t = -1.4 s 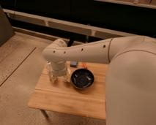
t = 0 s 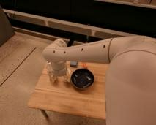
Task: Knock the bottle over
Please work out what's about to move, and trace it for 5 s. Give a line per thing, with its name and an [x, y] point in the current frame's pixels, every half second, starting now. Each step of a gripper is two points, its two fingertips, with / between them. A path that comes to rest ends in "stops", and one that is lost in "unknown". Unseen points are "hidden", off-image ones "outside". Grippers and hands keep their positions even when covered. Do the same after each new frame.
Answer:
robot's right gripper: [55, 82]/[70, 80] [55, 82]/[70, 80] [55, 81]/[70, 80] [52, 82]/[67, 80] [56, 76]/[68, 73] [53, 72]/[56, 72] [57, 82]/[58, 82] [63, 75]/[64, 75] [62, 73]/[63, 73] [56, 74]/[57, 73] [50, 76]/[51, 76]

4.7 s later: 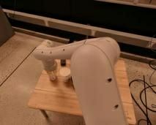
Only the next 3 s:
white bottle: [51, 71] [53, 71] [56, 63] [57, 58] hidden hidden hidden
robot's right gripper: [53, 75]/[54, 75] [49, 73]/[50, 73] [51, 65]/[52, 65] [49, 66]/[54, 65] [44, 68]/[58, 63] stops

